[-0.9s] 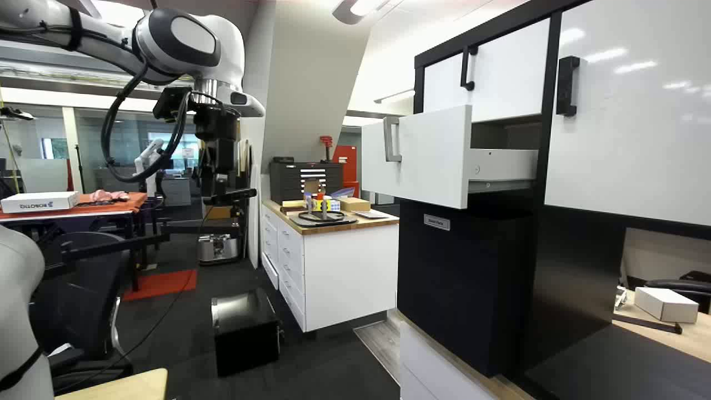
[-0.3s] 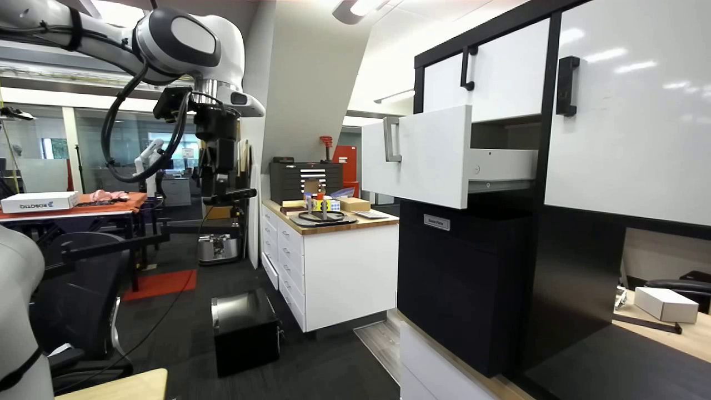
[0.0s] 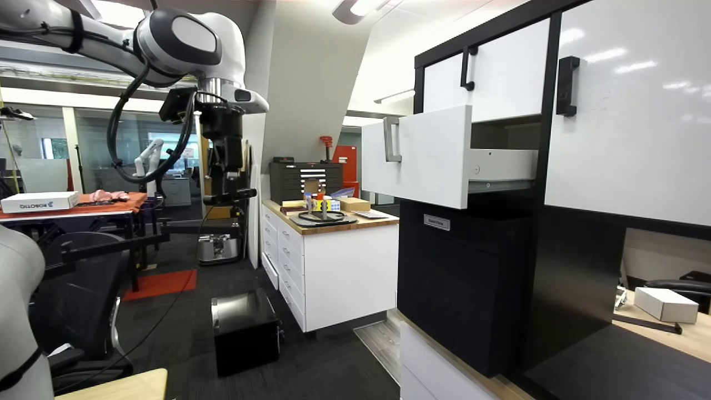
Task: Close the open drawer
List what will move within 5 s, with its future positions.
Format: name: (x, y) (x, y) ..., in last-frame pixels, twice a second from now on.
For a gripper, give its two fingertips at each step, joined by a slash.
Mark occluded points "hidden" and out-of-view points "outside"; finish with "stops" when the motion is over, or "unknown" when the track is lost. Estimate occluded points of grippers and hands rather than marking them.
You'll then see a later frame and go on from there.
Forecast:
gripper: (232, 192)/(219, 194) (262, 188)/(250, 190) (291, 180)/(282, 181) (325, 161)/(314, 163) (330, 156)/(319, 159) (331, 159)/(320, 161) (356, 163)/(342, 164) (384, 160)/(366, 163) (399, 161)/(383, 163) (397, 162)/(391, 163) (396, 162)/(392, 163)

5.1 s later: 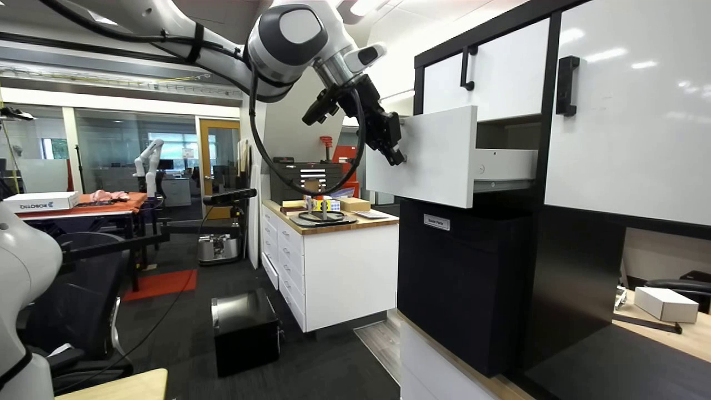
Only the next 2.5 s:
white drawer with silver handle: (440, 158) (455, 158) (470, 158) (482, 158) stops
gripper: (400, 162)/(396, 163) (424, 162)/(420, 162) (446, 162)/(442, 162) (465, 163)/(461, 163) (471, 161)/(461, 163) (454, 150)/(432, 154)

